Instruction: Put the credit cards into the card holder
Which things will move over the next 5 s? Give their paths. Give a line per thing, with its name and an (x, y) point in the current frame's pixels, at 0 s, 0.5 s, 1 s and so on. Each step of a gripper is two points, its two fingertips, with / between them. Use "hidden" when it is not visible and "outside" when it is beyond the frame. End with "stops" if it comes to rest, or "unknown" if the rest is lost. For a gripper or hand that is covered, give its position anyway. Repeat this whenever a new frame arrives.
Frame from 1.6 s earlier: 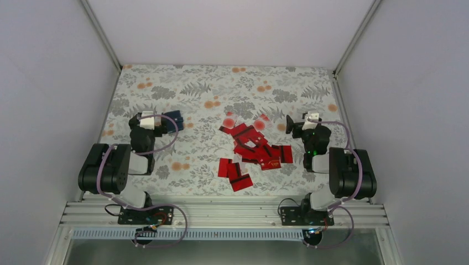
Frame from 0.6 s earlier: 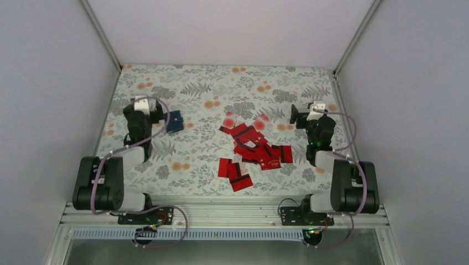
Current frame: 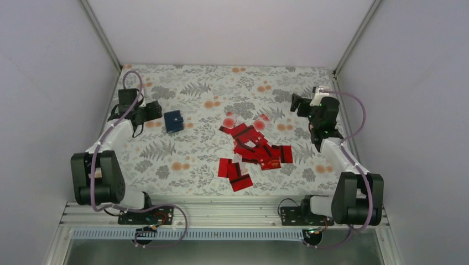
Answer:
dark blue card holder: (174, 122) (174, 122) (174, 122) (181, 121) (194, 116) (212, 105) (223, 99) (226, 100) (225, 104) (222, 106) (217, 100)
robot's left gripper: (144, 112)/(161, 108) (159, 117)/(167, 114) (165, 123)/(171, 121) (171, 122)/(173, 122) (184, 115)/(185, 115) (204, 101)/(204, 101) (216, 97)/(217, 97) (218, 97)/(219, 98) (218, 104)/(219, 108) (219, 106)/(219, 107) (215, 100)/(216, 100)
robot's right gripper: (293, 94)/(314, 97) (285, 104)/(304, 108) (285, 105)/(302, 109) (285, 105)/(299, 108) (262, 96)/(273, 96) (239, 101)/(245, 100) (229, 98)/(230, 98) (226, 95)/(226, 95) (226, 100)/(226, 99) (222, 103)/(221, 103) (221, 97)/(231, 92)

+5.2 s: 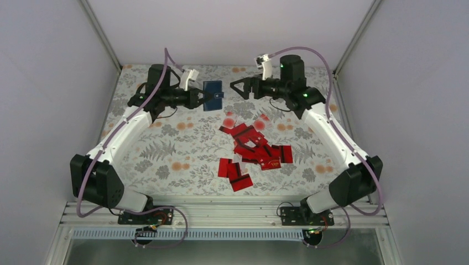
dark blue card holder: (213, 96) (214, 101) (215, 107) (217, 112) (216, 111) (215, 111) (215, 112) (215, 113) (217, 113) (221, 111) (214, 126)
robot's left gripper: (210, 96)/(211, 96) (218, 102)/(220, 103) (216, 115)/(217, 115) (215, 113)/(217, 113) (214, 112)/(216, 112) (214, 111)/(215, 112) (214, 112)/(215, 113) (215, 114)/(216, 114) (216, 113)/(217, 113) (220, 111)/(221, 112) (210, 123)/(211, 123)
robot's right gripper: (231, 84)/(246, 80) (236, 91)/(250, 91) (222, 111)/(231, 112) (220, 112)/(228, 115) (217, 111)/(224, 113) (217, 108)/(224, 112) (218, 108)/(222, 111) (219, 111)/(221, 113) (222, 111)/(222, 112) (236, 113)/(242, 115) (239, 117)/(247, 118)

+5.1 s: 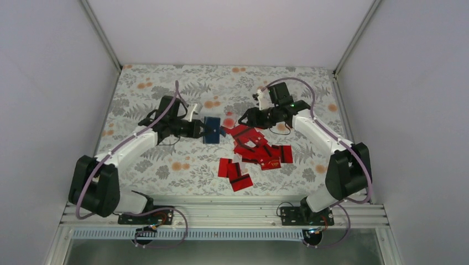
dark blue card holder: (212, 130) (209, 147) (207, 149) (207, 149) (208, 149) (209, 149) (209, 149) (210, 149) (210, 148) stops
robot's left gripper: (209, 130)/(210, 130) (204, 147)/(209, 145) (191, 144)/(206, 142) (192, 151)/(197, 150) (199, 153)/(203, 152) (199, 152)/(202, 151) (199, 152)/(202, 151) (199, 147)/(204, 146) (196, 146)/(200, 146) (199, 148)/(203, 148) (200, 148)/(204, 148)
robot's right gripper: (239, 122)/(247, 123) (226, 129)/(232, 130) (207, 137)/(213, 138) (198, 140)/(203, 141) (201, 144)/(206, 145) (207, 146)/(212, 146) (216, 149)/(223, 148) (215, 146)/(221, 146) (214, 145)/(220, 145) (215, 146)/(221, 146) (222, 145)/(227, 145)

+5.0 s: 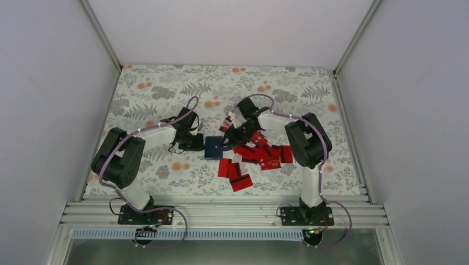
robot's left gripper: (200, 148)/(204, 148) (201, 148)/(205, 148) (201, 148)/(205, 148) (202, 148)/(206, 148) (204, 146)/(208, 146) (191, 137)/(195, 137) (189, 148)/(192, 147) (195, 154)/(198, 153) (196, 152)/(199, 152) (201, 148)/(203, 147) (206, 144)/(207, 144)
robot's right gripper: (221, 145)/(227, 145) (218, 145)/(224, 145) (219, 145)/(225, 146) (219, 146)/(225, 147) (212, 143)/(217, 144) (203, 138)/(208, 139) (201, 138)/(206, 137) (209, 135)/(215, 135) (214, 146)/(221, 146) (211, 148)/(217, 148) (199, 137)/(205, 137)

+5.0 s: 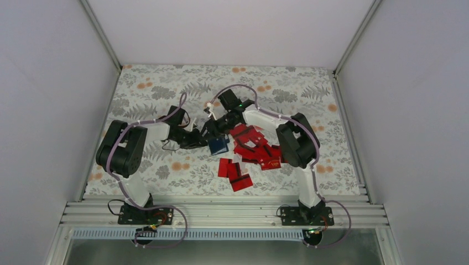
dark blue card holder: (218, 143) (218, 142) (218, 142) (217, 142) (215, 142) (212, 142) (207, 140) stops
robot's left gripper: (205, 145)/(207, 144) (200, 146)/(202, 146) (199, 142)/(200, 142) (201, 141)/(203, 140) (202, 141)/(204, 140) (205, 143)/(206, 142) (197, 142)/(199, 141) (186, 122)/(191, 121) (189, 140)/(193, 139) stops
robot's right gripper: (199, 139)/(204, 139) (200, 135)/(206, 135) (227, 144)/(231, 144) (227, 145)/(229, 145) (214, 143)/(216, 142) (202, 140)/(205, 140) (200, 141)/(203, 140) (196, 140)/(199, 140) (197, 140)/(199, 140) (203, 131)/(208, 131) (206, 132)/(211, 132)

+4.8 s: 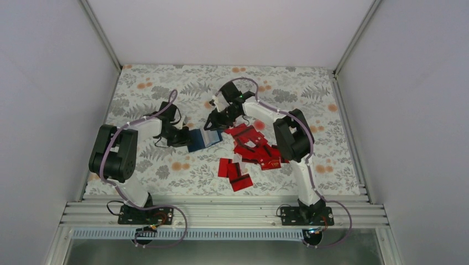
robot's left gripper: (190, 143)/(193, 142) (190, 143)/(194, 142) (191, 142)/(194, 141) (191, 141)/(195, 140) (193, 141)/(196, 140) (191, 135)/(194, 135) (195, 133)/(198, 132) (192, 135)/(194, 135) (189, 139)/(192, 138) (183, 133)/(188, 133) (183, 135)/(186, 135)
robot's right gripper: (205, 129)/(210, 130) (207, 132)/(213, 132) (210, 135)/(216, 135) (205, 136)/(211, 137) (197, 134)/(202, 136) (193, 131)/(197, 133) (188, 128)/(192, 130) (199, 125)/(205, 126) (209, 135)/(217, 136) (207, 135)/(216, 136) (204, 135)/(212, 136)

